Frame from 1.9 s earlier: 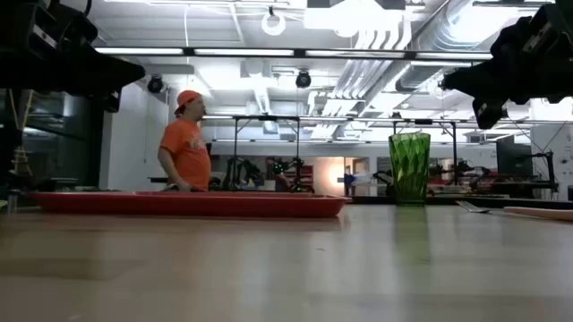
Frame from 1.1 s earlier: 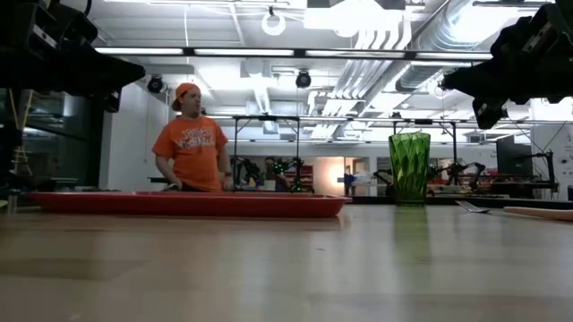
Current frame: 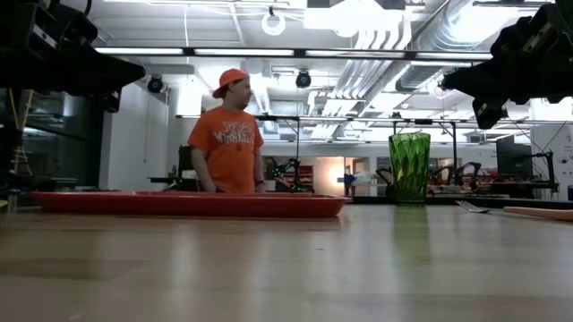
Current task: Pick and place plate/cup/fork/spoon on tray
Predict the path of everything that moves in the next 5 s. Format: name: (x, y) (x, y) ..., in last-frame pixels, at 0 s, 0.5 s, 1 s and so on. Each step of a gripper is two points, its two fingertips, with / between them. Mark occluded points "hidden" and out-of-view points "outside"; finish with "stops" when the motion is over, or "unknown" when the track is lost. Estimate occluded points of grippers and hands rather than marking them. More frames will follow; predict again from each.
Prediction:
robot's left gripper: (145, 74)/(145, 74) (145, 74)/(145, 74) (145, 74)/(145, 74) (145, 74)/(145, 74) (145, 74)/(145, 74) (145, 74)/(145, 74) (145, 74)/(145, 74) (145, 74)/(145, 74) (146, 60)/(146, 60) (178, 35)/(177, 30) (263, 116)/(265, 113)

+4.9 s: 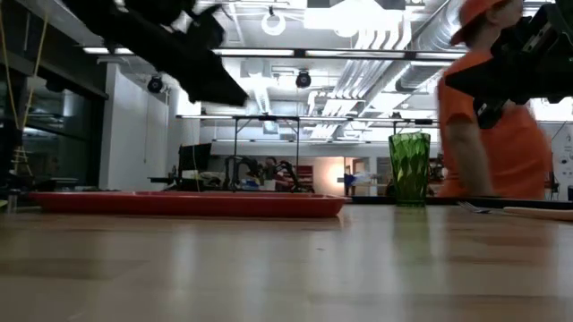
red tray: (189, 204) (189, 204) (192, 204) (194, 205) (207, 206) (220, 207) (233, 207) (256, 209) (275, 211) stops
robot's left gripper: (246, 105)/(248, 101) (296, 167)/(296, 167) (307, 193)/(307, 193) (334, 203)/(334, 203) (400, 155)/(400, 155) (339, 189)/(339, 189) (393, 215)/(393, 215) (446, 196)/(446, 196) (270, 167)/(270, 167) (228, 161)/(228, 161) (215, 165)/(215, 165)

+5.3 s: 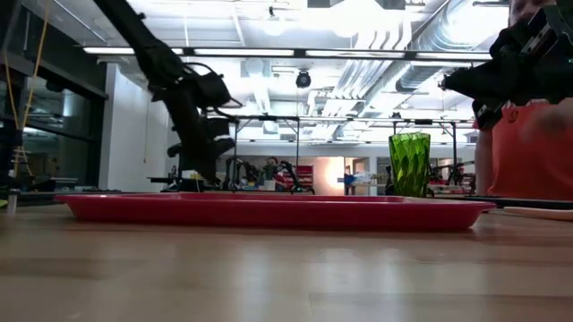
green translucent cup: (410, 169) (410, 169) (410, 169) (410, 169) (410, 169) (410, 169) (410, 169) (410, 169) (412, 169) (419, 143) (376, 111)
robot's left gripper: (214, 180)/(214, 180) (212, 191)/(212, 191) (198, 196)/(198, 196) (233, 131)/(233, 131) (233, 52)/(233, 52) (233, 47)/(233, 47) (233, 38)/(233, 38) (233, 20)/(233, 20) stops
robot's right gripper: (446, 83)/(446, 83) (446, 83)/(446, 83) (446, 83)/(446, 83) (446, 83)/(446, 83) (443, 45)/(443, 45) (406, 74)/(416, 77) (394, 113)/(406, 112) (393, 141)/(405, 138) (398, 150)/(405, 147) (405, 121)/(405, 121) (372, 82)/(372, 82)

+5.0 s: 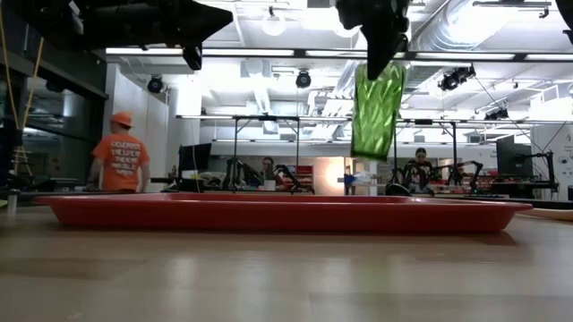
green translucent cup: (376, 111) (377, 148) (374, 159) stops
robot's left gripper: (233, 17)/(233, 17) (232, 14)/(232, 14) (232, 12)/(232, 12) (232, 12)/(232, 12) (232, 12)/(232, 12) (232, 23)/(232, 23) (234, 31)/(234, 31) (218, 36)/(215, 27) (66, 138)/(17, 117) outside outside
robot's right gripper: (372, 82)/(372, 82) (369, 117)/(369, 117) (366, 128)/(366, 128) (364, 127)/(368, 129) (367, 103)/(374, 111) (385, 43)/(388, 56) (395, 6)/(394, 28) (393, 7)/(392, 27) (393, 9)/(392, 29) (394, 17)/(392, 36) (394, 18)/(392, 38)

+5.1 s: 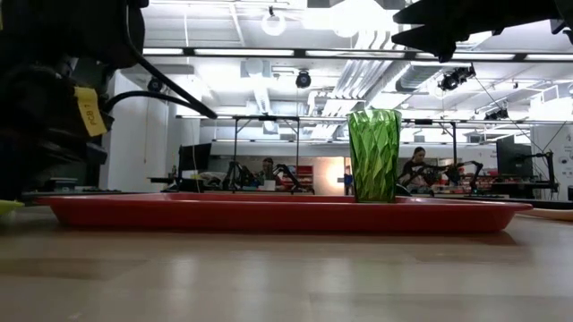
lime green plate: (0, 207) hidden hidden hidden (139, 76) (212, 130) (253, 169) (247, 183) (242, 198) stops
robot's left gripper: outside outside (8, 95)/(8, 95) (37, 93)/(37, 93) (169, 52)/(169, 52) (215, 90)/(215, 90) (215, 141)/(215, 141) (209, 152)/(209, 151) (207, 157)/(209, 153) (234, 79)/(236, 70) (216, 4)/outside
robot's right gripper: (394, 18)/(392, 38) (394, 19)/(392, 38) (394, 20)/(392, 39) (394, 20)/(392, 40) (394, 23)/(393, 42) (395, 33)/(394, 53) (395, 35)/(395, 54) (395, 36)/(395, 55) (395, 36)/(395, 55) (394, 29)/(394, 49) (392, 17)/(392, 37)

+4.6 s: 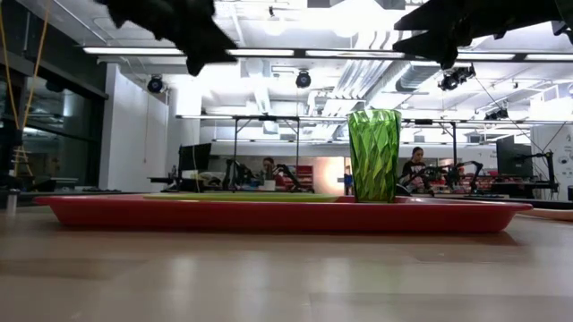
fork with peach handle: (521, 211) (521, 211) (521, 211) (521, 211) (519, 205) (511, 175) (503, 145) (476, 62) (464, 78) (452, 154) (439, 201)
robot's left gripper: (236, 61)/(236, 50) (214, 6)/outside (214, 11)/outside (214, 11)/outside (214, 5)/outside stops
robot's right gripper: (394, 26)/(393, 46) (392, 18)/(393, 38) (430, 61)/(445, 72) (503, 182)/(520, 178) (497, 210)/(518, 209) (508, 219)/(520, 217) (487, 167)/(489, 167) (447, 74)/(448, 74) (428, 90)/(430, 90) (418, 158)/(420, 158) (416, 201)/(418, 202)

